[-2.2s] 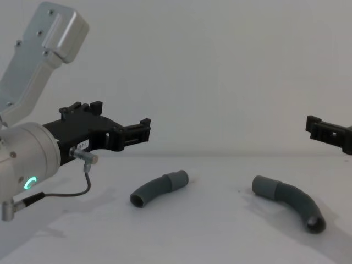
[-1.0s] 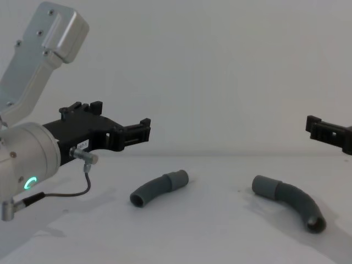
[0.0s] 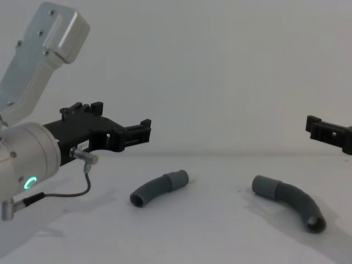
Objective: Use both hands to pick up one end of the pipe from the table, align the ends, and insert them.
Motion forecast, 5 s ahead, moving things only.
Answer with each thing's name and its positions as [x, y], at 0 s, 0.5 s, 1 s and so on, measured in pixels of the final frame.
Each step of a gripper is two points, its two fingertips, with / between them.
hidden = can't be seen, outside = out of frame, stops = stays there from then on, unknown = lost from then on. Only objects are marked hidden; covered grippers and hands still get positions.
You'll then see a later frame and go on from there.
robot's left gripper: [103, 106]/[148, 125] [122, 117]/[163, 139] [136, 126]/[171, 150] [136, 141]/[168, 163] [140, 157]/[170, 179] [144, 165]/[174, 186] [145, 167]/[174, 187] [145, 171]/[175, 190] [149, 175]/[178, 194] [155, 179]/[178, 193] [158, 182]/[175, 192]

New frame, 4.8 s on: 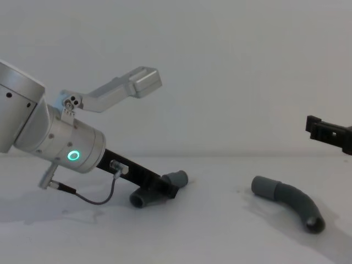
gray hose with white connector: [162, 187] [162, 187] [161, 186] [161, 186] [161, 186] [161, 186] [161, 186] [161, 186] [161, 186] [161, 185] [162, 180]
gray hose with wide socket: [291, 199] [291, 199] [291, 199] [291, 199] [291, 199] [291, 199] [291, 199] [291, 199] [290, 199] [286, 198] [285, 186]
robot's right gripper: [310, 118]/outside [310, 118]/outside [292, 131]/[339, 119] [277, 159]/[319, 143] [279, 176]/[320, 163] [275, 187]/[315, 176] [271, 194]/[311, 183] [266, 201]/[306, 190] [265, 204]/[299, 194] [272, 202]/[289, 197] [277, 201]/[285, 199]

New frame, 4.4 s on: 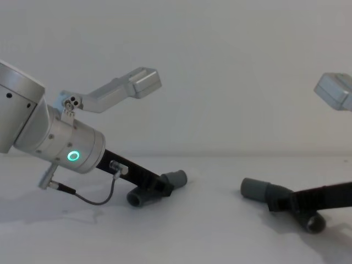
gray hose with white connector: [161, 186] [161, 181] [162, 175] [162, 168] [160, 153] [158, 144] [158, 141] [158, 140] [160, 136] [165, 126] [168, 121]
gray hose with wide socket: [286, 200] [285, 189] [285, 177] [285, 163] [289, 141] [293, 133] [299, 135] [309, 137] [312, 138] stops
robot's left gripper: [160, 184]/[170, 190] [160, 184]/[170, 190] [161, 182]/[171, 189] [164, 162]/[173, 170] [161, 147]/[170, 155] [162, 141]/[168, 150] [163, 138]/[166, 148] [163, 137]/[164, 148] [164, 134]/[164, 145] [169, 123]/[168, 134] [172, 118]/[170, 130]
robot's right gripper: [270, 203]/[291, 197] [277, 201]/[285, 199] [277, 198]/[285, 196] [278, 159]/[285, 157] [282, 134]/[289, 131] [284, 132]/[289, 129] [290, 135]/[293, 130] [299, 137]/[300, 132] [302, 139]/[303, 133] stops

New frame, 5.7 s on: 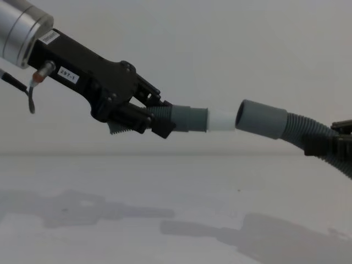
gray hose with white connector: [171, 118] [168, 117] [166, 114] [165, 111] [163, 108] [165, 107] [172, 108] [174, 108] [174, 107] [174, 107] [171, 110]
gray hose with wide socket: [313, 139] [313, 139] [313, 139] [313, 139] [313, 139] [314, 139] [315, 140] [316, 141] [314, 145] [312, 148] [311, 148]
robot's left gripper: [176, 116]/[173, 129] [172, 115]/[169, 129] [173, 111]/[169, 124] [167, 109]/[163, 123] [162, 108]/[158, 122] [171, 102]/[167, 117] [180, 105]/[174, 120] [182, 106]/[176, 121] [183, 104]/[176, 119] [183, 104]/[177, 120] [179, 105]/[174, 120]
robot's right gripper: [304, 139]/[304, 134] [304, 139]/[304, 134] [304, 139]/[304, 134] [304, 139]/[304, 134] [304, 139]/[304, 134] [304, 139]/[304, 134] [304, 139]/[304, 134] [304, 140]/[304, 134] [302, 143]/[302, 137] [298, 146]/[299, 141] [297, 145]/[297, 140]

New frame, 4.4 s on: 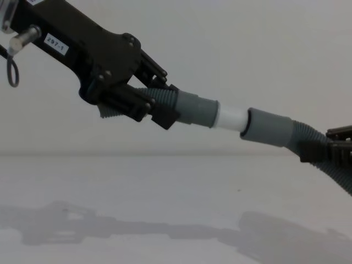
gray hose with white connector: [174, 106] [172, 109] [169, 113] [166, 116] [158, 118] [154, 118] [156, 116] [158, 115] [159, 114] [160, 112] [160, 109]
robot's left gripper: [183, 104]/[177, 119] [180, 105]/[174, 120] [178, 109]/[172, 125] [175, 116]/[168, 132] [166, 118]/[159, 134] [161, 114]/[155, 129] [168, 113]/[161, 129] [168, 115]/[160, 131] [170, 112]/[162, 128] [172, 111]/[164, 127] [169, 109]/[161, 125]

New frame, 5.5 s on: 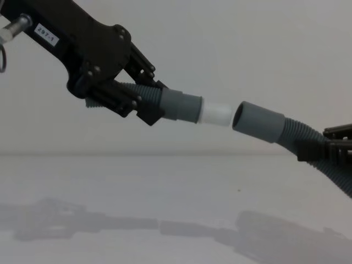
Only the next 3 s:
gray hose with white connector: [158, 101] [166, 104] [172, 102] [176, 102] [178, 98] [177, 96] [177, 95]
robot's left gripper: [167, 100]/[160, 116] [173, 102]/[166, 118] [182, 100]/[175, 116] [187, 101]/[180, 117] [188, 96]/[182, 113] [187, 94]/[181, 110] [186, 93]/[180, 109]

